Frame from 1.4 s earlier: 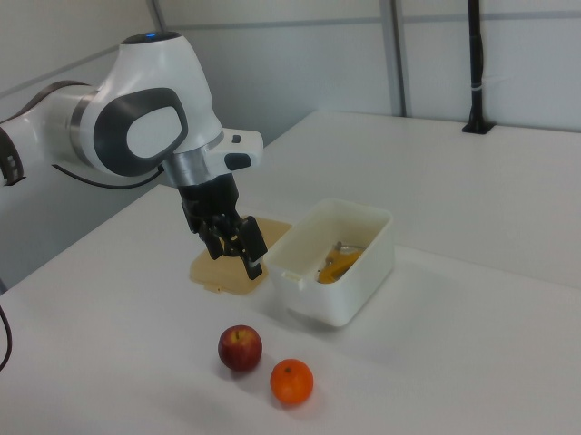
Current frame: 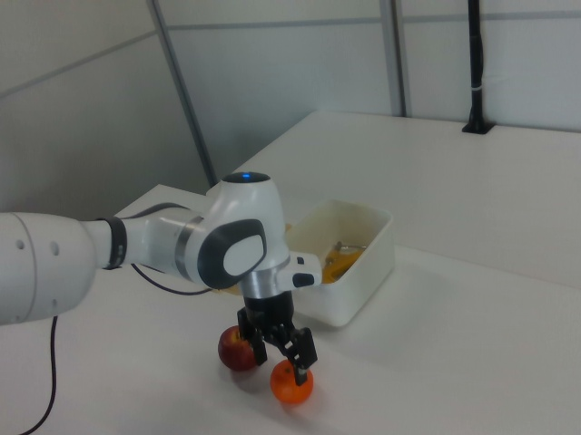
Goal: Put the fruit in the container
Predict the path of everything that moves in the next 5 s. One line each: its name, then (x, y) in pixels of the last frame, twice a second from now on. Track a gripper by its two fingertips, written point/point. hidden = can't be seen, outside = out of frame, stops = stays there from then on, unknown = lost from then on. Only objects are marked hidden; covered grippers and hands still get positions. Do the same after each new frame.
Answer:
orange: (291, 382) (296, 347) (301, 312) (311, 283) (326, 259) (327, 272) (328, 285) (329, 293) stops
red apple: (240, 348) (240, 348) (240, 348) (240, 348) (240, 348) (240, 349) (241, 351) (246, 331) (256, 284) (270, 269) (287, 272)
gripper: (301, 382)/(265, 364) (312, 396)/(278, 377) (313, 373)/(285, 358) (324, 268)/(294, 263) (341, 260)/(310, 257) (302, 281)/(270, 269) (257, 341)/(224, 327) (250, 361)/(220, 349) (260, 295)/(230, 287) (290, 244)/(260, 240) (296, 244)/(268, 233)

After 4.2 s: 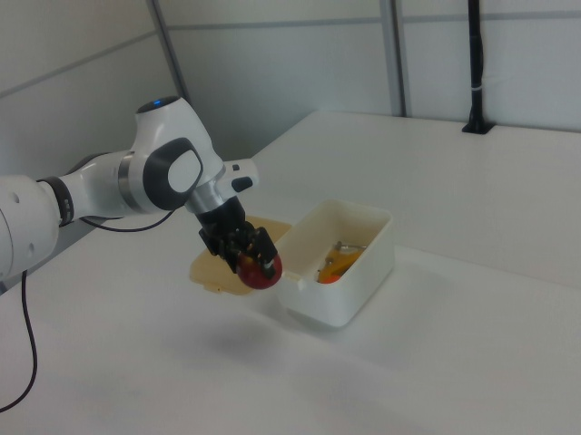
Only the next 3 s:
red apple: (260, 267) (276, 270) (292, 273) (299, 275) stops
gripper: (271, 275)/(241, 271) (295, 242)/(266, 234) (297, 249)/(267, 236) (263, 257)/(233, 238) (261, 257)/(222, 243) (247, 271)/(210, 256) (251, 271)/(214, 255)

